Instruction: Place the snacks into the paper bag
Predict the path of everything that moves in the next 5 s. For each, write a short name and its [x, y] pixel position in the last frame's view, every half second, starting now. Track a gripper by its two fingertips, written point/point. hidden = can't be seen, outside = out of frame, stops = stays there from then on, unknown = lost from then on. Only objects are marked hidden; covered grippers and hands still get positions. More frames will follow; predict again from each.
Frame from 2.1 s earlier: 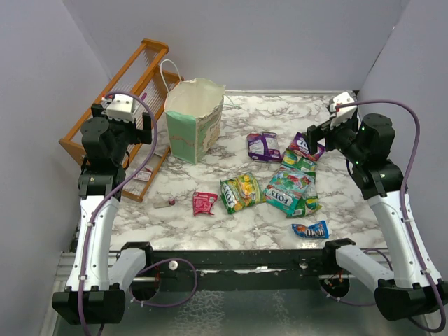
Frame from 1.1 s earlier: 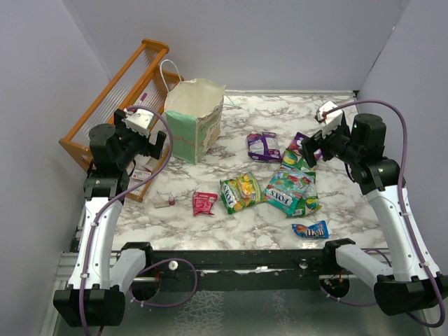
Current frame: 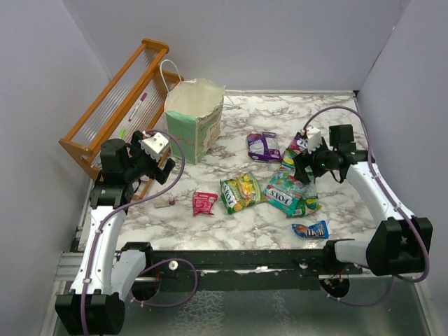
teal Fox's candy packet: [287, 188] [287, 188] [286, 189] [281, 191] [279, 193] [279, 194] [276, 198] [272, 202] [271, 201] [277, 189] [282, 177]
robot's left gripper: [155, 145]/[175, 164] [157, 146]/[176, 165] [158, 147]/[177, 166] [165, 139]/[183, 158] [186, 144]/[200, 165] [186, 148]/[200, 169] [186, 148]/[200, 169] [186, 148]/[200, 170] [186, 148]/[199, 169] [187, 148]/[200, 170] [197, 149]/[209, 170]
robot's right gripper: [295, 177]/[312, 164] [302, 178]/[316, 172] [298, 179]/[305, 176] [298, 172]/[299, 171] [299, 172]/[303, 169] [296, 181]/[303, 179] [291, 184]/[295, 183] [285, 189]/[287, 187] [284, 192]/[287, 188] [286, 189]/[286, 188] [291, 174]/[291, 172]

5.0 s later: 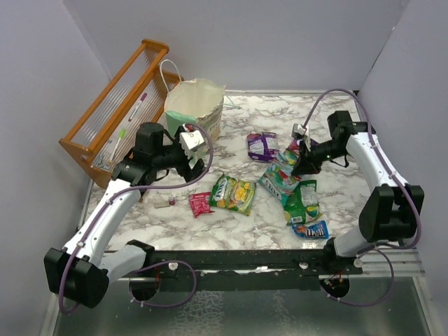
teal Fox's candy packet: [282, 177] [260, 177] [242, 183] [240, 178] [233, 168] [211, 146] [185, 102] [183, 79] [191, 82] [198, 94] [201, 102]
robot's left gripper: [198, 149]/[209, 170] [220, 138]/[227, 161] [236, 148]/[236, 171] [238, 163]/[237, 174] [236, 166]/[236, 168] [207, 141]/[208, 143] [175, 96]/[177, 97] [173, 67]/[176, 68] [188, 75]/[190, 76] [195, 96]/[197, 97] [196, 104]/[198, 106]
robot's right gripper: [291, 174]/[291, 172] [268, 169]/[268, 167] [253, 176]/[253, 174] [253, 173]/[253, 170] [254, 171]/[253, 164] [264, 177]/[268, 155] [269, 186]/[276, 166] [283, 173]/[295, 155] stops

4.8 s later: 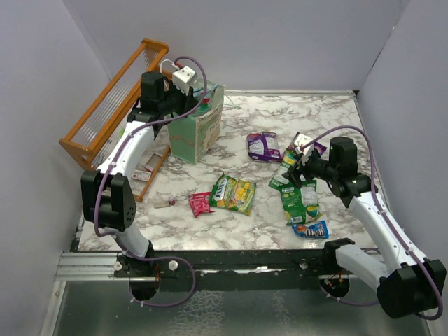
robot's left gripper: [196, 100]/[198, 101] [196, 105]/[198, 106] [192, 99]/[199, 104] [180, 82]/[196, 94] [173, 105]/[191, 124] [198, 170]/[208, 189] [208, 184]/[215, 199] [215, 187]/[221, 202] [222, 193]/[224, 198] [223, 191]/[223, 192] [223, 187]/[223, 188]
robot's right gripper: [283, 174]/[294, 156] [282, 174]/[294, 156] [282, 175]/[294, 156] [282, 175]/[294, 156] [282, 175]/[294, 156] [283, 174]/[295, 156] [283, 175]/[295, 157] [283, 175]/[295, 158] [283, 175]/[295, 158] [283, 175]/[295, 158] [277, 179]/[286, 161]

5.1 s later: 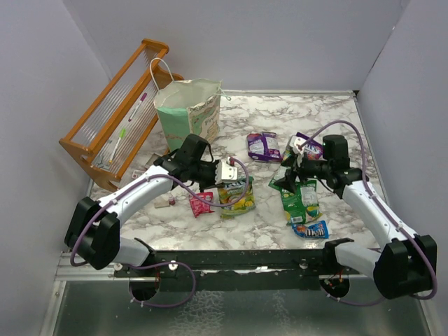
yellow-green Fox's candy packet: [237, 196] [240, 201] [244, 205] [247, 196] [249, 191] [243, 178] [231, 153] [201, 109] [176, 76] [184, 77] [194, 83]
robot's left gripper: [225, 186]/[225, 187] [233, 190]/[233, 190] [233, 192]/[233, 192] [233, 180]/[232, 198] [240, 180]/[241, 194] [242, 186]/[242, 187] [224, 163]/[224, 163] [197, 116]/[197, 117] [165, 79]/[166, 80] [176, 77]/[176, 77] [186, 83]/[186, 83]
robot's right gripper: [274, 182]/[281, 164] [259, 194]/[260, 176] [249, 193]/[249, 189] [252, 187]/[252, 185] [255, 182]/[255, 180] [258, 183]/[258, 173] [276, 176]/[284, 153] [288, 158]/[305, 138] [289, 158]/[309, 139] stops

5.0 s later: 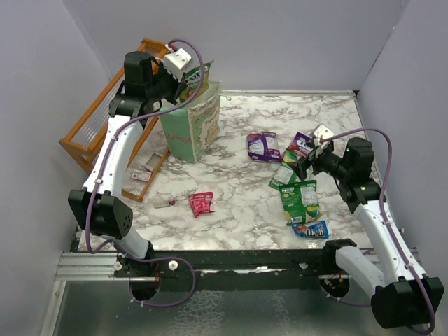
yellow-green Fox's candy packet: [194, 83] [198, 93] hidden hidden hidden hidden hidden hidden hidden hidden hidden
robot's left gripper: [186, 84]/[187, 85] [190, 102]/[191, 102] [189, 108]/[190, 108] [186, 107]/[192, 109] [168, 96]/[186, 105] [155, 112]/[180, 126] [159, 134]/[182, 152] [172, 151]/[189, 168] [183, 152]/[197, 169] [211, 141]/[220, 159] [232, 154]/[235, 172]
robot's right gripper: [288, 162]/[306, 142] [288, 163]/[306, 143] [288, 164]/[305, 144] [287, 164]/[305, 145] [290, 164]/[308, 145] [293, 174]/[310, 158] [303, 185]/[320, 173] [306, 188]/[320, 181] [303, 194]/[310, 188] [303, 197]/[304, 195] [305, 185]/[305, 183]

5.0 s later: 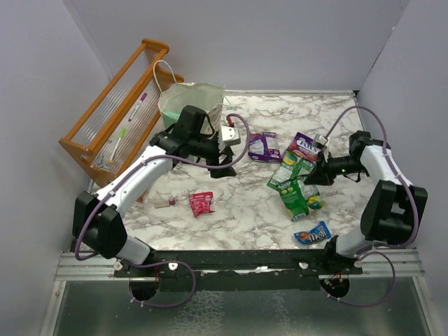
green snack packet with yellow corner: [300, 197] [292, 189] [289, 183] [287, 187] [284, 186] [264, 159] [239, 124] [202, 95] [185, 88] [192, 94] [198, 102]
robot's left gripper: [234, 156]/[237, 174] [255, 162]/[257, 181] [271, 167]/[274, 185] [279, 179]/[279, 181] [276, 181]/[276, 182] [259, 165]/[259, 166] [231, 124]/[231, 125] [186, 94]/[187, 95] [178, 88]/[179, 89] [188, 90]/[189, 91] [190, 94]/[191, 95]
robot's right gripper: [304, 182]/[305, 180] [299, 173]/[300, 171] [298, 168]/[299, 166] [296, 175]/[297, 173] [295, 182]/[299, 170] [294, 186]/[303, 162] stops

